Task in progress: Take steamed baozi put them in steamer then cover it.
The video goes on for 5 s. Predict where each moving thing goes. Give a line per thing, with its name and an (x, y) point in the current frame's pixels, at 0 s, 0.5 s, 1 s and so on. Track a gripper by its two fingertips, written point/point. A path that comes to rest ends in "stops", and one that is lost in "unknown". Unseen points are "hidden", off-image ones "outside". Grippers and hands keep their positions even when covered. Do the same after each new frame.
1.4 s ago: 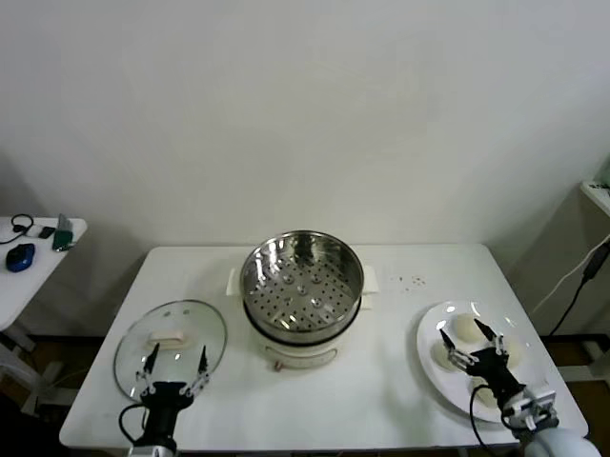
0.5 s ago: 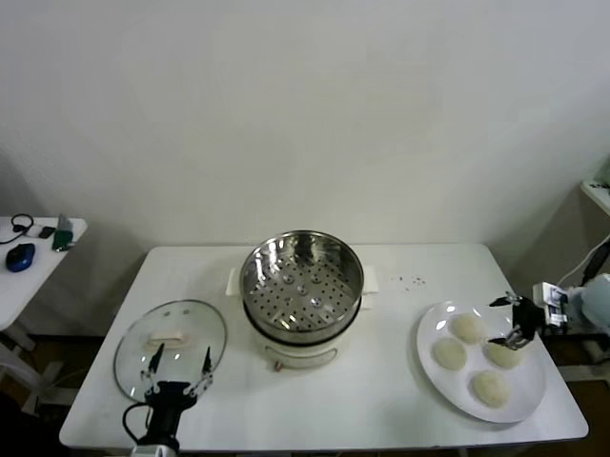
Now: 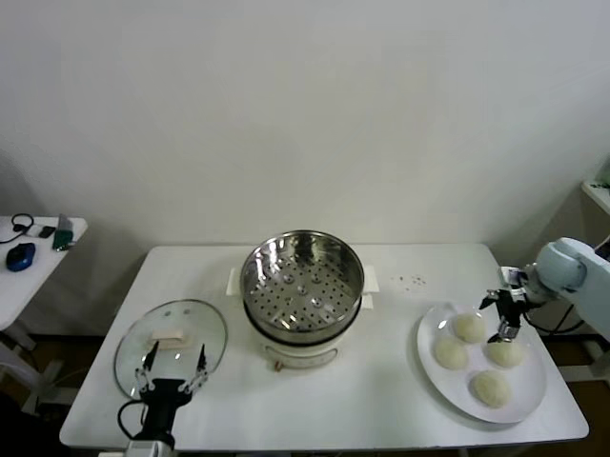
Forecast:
white steamed baozi: (468, 328) (468, 328) (467, 328) (465, 323) (459, 309) (412, 267) (355, 242) (316, 253) (304, 264) stops
robot's right gripper: (480, 313)/(489, 346) (473, 309)/(484, 341) (468, 315)/(480, 346) (465, 318)/(476, 345) (452, 296)/(465, 321) (396, 238)/(419, 259) (326, 237)/(356, 246) (294, 259)/(324, 261) (291, 266)/(320, 267) (292, 258)/(326, 261) (334, 225)/(364, 247)

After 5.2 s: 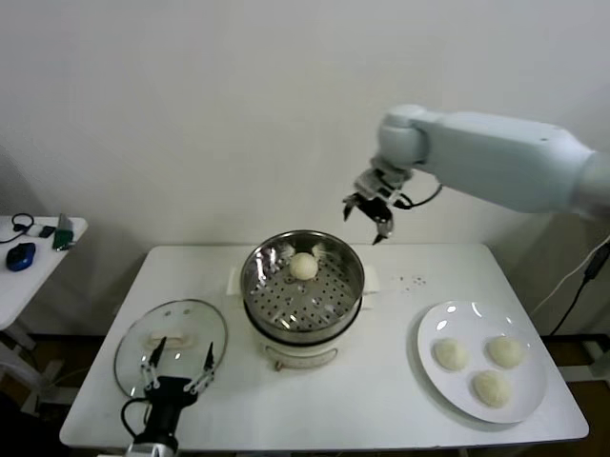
white steamed baozi: (450, 353) (450, 353) (450, 353) (450, 353) (447, 344) (432, 300) (417, 255) (347, 234) (291, 262) (274, 290) (274, 292)
robot's right gripper: (372, 225)/(395, 254) (440, 279)/(451, 314) (455, 329)/(464, 365) (455, 337)/(463, 372) (452, 340)/(458, 371) (452, 315)/(456, 345) (414, 236)/(416, 264) (337, 223)/(338, 251) (288, 255)/(291, 283) (279, 278)/(282, 308) (287, 265)/(293, 297)

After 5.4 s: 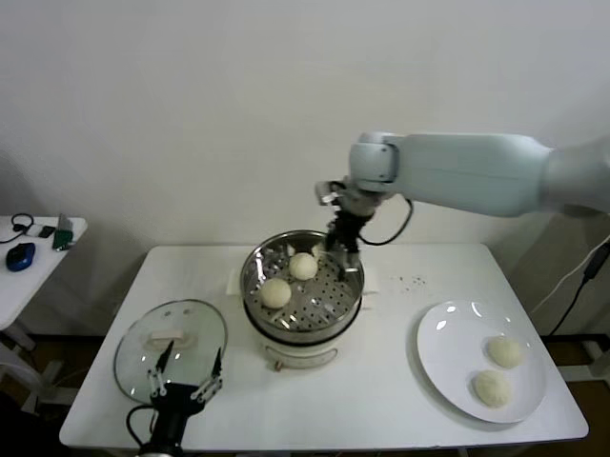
white steamed baozi: (491, 387) (491, 387) (491, 387) (491, 387) (491, 387) (487, 380) (466, 353) (410, 337) (354, 320) (309, 308) (306, 313)
robot's left gripper: (172, 343)/(218, 350) (166, 343)/(211, 348) (166, 344)/(211, 349) (167, 347)/(212, 351) (169, 347)/(214, 352) (170, 347)/(215, 353) (173, 346)/(217, 352) (173, 349)/(217, 356) (172, 348)/(216, 354) (165, 355)/(210, 361) (163, 357)/(207, 363)
robot's right gripper: (347, 254)/(359, 286) (429, 295)/(446, 330) (470, 342)/(490, 380) (484, 363)/(505, 402) (489, 373)/(509, 410) (484, 374)/(502, 407) (454, 316)/(475, 343) (377, 255)/(407, 272) (314, 278)/(348, 282) (295, 317)/(328, 314) (287, 321)/(325, 316)

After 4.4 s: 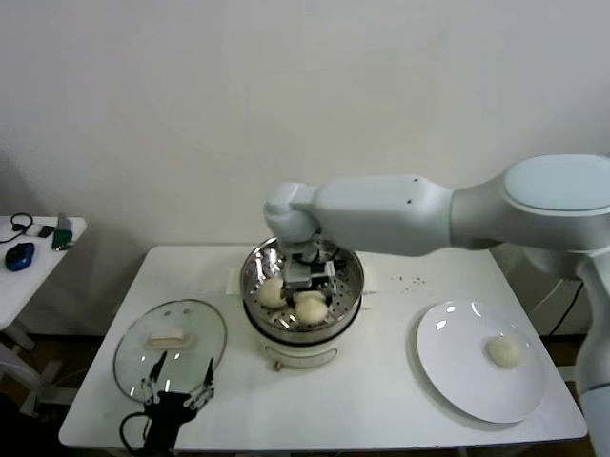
white steamed baozi: (310, 308) (307, 312) (303, 316) stops
white steamed baozi: (504, 351) (504, 351) (504, 351) (504, 351) (504, 351) (504, 351) (504, 351) (501, 344) (481, 312) (431, 267) (365, 242)
robot's left gripper: (166, 354)/(210, 360) (163, 357)/(207, 363) (164, 355)/(208, 361) (169, 351)/(213, 357) (169, 351)/(214, 358) (171, 354)/(215, 361) (171, 353)/(215, 359) (172, 353)/(216, 359) (176, 351)/(220, 358) (186, 346)/(231, 354) (187, 342)/(232, 350)
robot's right gripper: (297, 313)/(330, 311) (288, 322)/(324, 317) (295, 294)/(334, 294) (364, 254)/(394, 279) (455, 290)/(472, 325) (493, 329)/(507, 365) (503, 337)/(516, 372) (504, 340)/(514, 371) (496, 325)/(503, 352) (424, 242)/(427, 268) (358, 228)/(361, 253)

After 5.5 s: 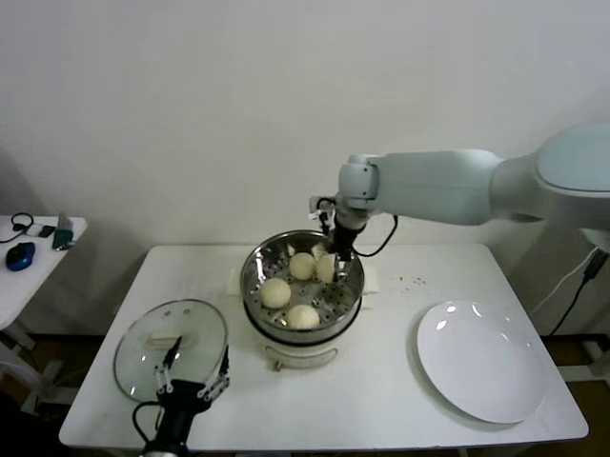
white steamed baozi: (330, 268) (329, 274) (328, 281) stops
robot's left gripper: (180, 340)/(226, 347) (179, 339)/(224, 347) (180, 337)/(225, 344) (177, 332)/(222, 340) (177, 326)/(221, 335) (167, 319)/(212, 329) (157, 324)/(186, 346) (165, 322)/(173, 347) (162, 315)/(165, 339) (160, 304)/(165, 327) (164, 313)/(167, 322)
robot's right gripper: (333, 260)/(337, 285) (330, 272)/(336, 300) (330, 257)/(336, 287) (337, 219)/(337, 252) (362, 199)/(346, 229) (404, 204)/(379, 227) (453, 234)/(420, 247) (479, 280)/(444, 287) (485, 297)/(450, 304) (483, 306)/(448, 313) (481, 308)/(445, 315)

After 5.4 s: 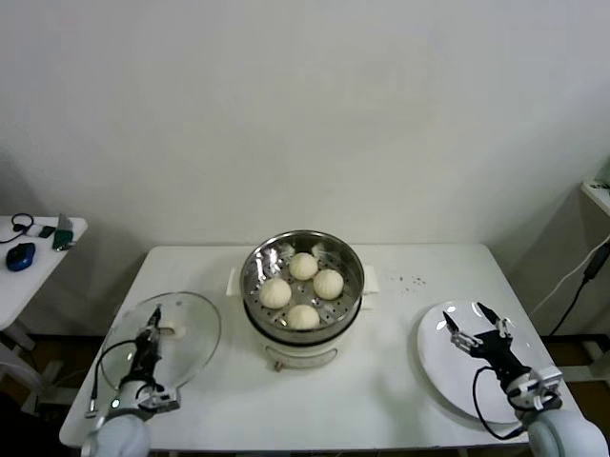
glass lid with white handle: (160, 344) (135, 318) (143, 294) (206, 275) (270, 272) (301, 277) (304, 280) stops
robot's left gripper: (158, 310)/(159, 313) (123, 290)/(124, 292) (122, 255)/(124, 258) (195, 237)/(197, 239) (265, 230)/(266, 233) (294, 237)/(295, 239) (300, 241)/(300, 244) (299, 243)/(299, 246) (297, 244)/(297, 247) (296, 244)/(296, 248) (289, 238)/(293, 259)
robot's right gripper: (481, 305)/(446, 313) (481, 294)/(446, 303) (467, 285)/(433, 295) (460, 283)/(427, 293) (472, 287)/(438, 297) (477, 291)/(443, 301) (478, 291)/(444, 301) (477, 292)/(443, 301) (476, 293)/(442, 303) (478, 293)/(444, 302) (483, 294)/(448, 301)

